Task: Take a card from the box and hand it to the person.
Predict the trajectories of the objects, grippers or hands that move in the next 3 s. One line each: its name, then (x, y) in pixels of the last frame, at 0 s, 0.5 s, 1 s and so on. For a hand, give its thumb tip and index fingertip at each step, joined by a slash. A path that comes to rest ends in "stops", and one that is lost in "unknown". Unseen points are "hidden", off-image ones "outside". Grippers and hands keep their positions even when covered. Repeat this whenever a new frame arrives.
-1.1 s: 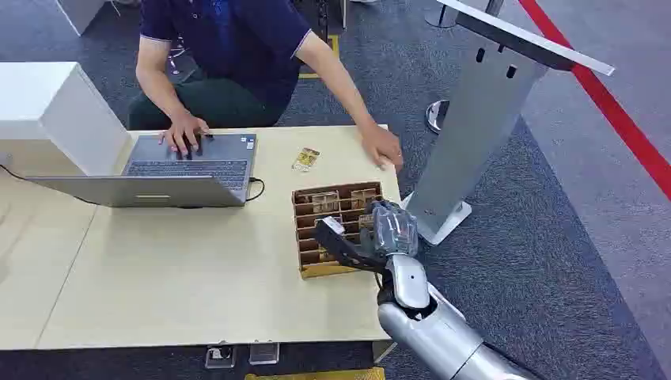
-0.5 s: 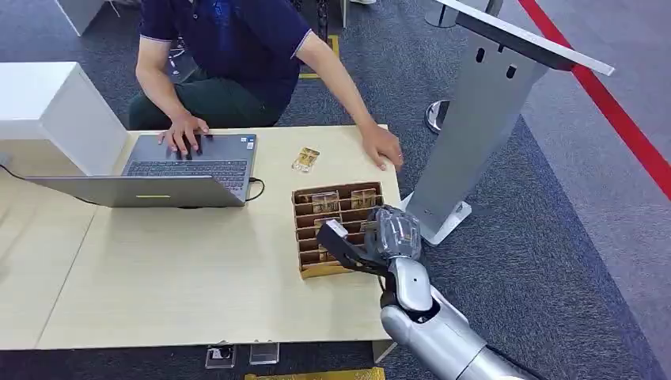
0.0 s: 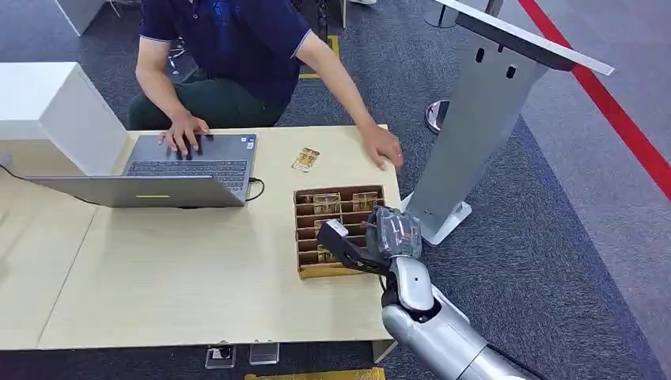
small gold translucent card: (375, 226) (371, 223) (360, 176) (355, 159) (349, 151) (307, 155) (302, 166)
five-fingered robot hand: (370, 231)/(372, 218) (367, 228)/(370, 215) (356, 181)/(359, 170) (354, 165)/(356, 153) (347, 170)/(360, 124) (342, 193)/(353, 123) (318, 252)/(341, 189)
human hand on the right: (383, 167)/(398, 170) (366, 142)/(381, 145) (341, 157)/(366, 155) (337, 159)/(360, 154) (332, 150)/(351, 147) (290, 152)/(311, 161) (290, 161)/(309, 171)

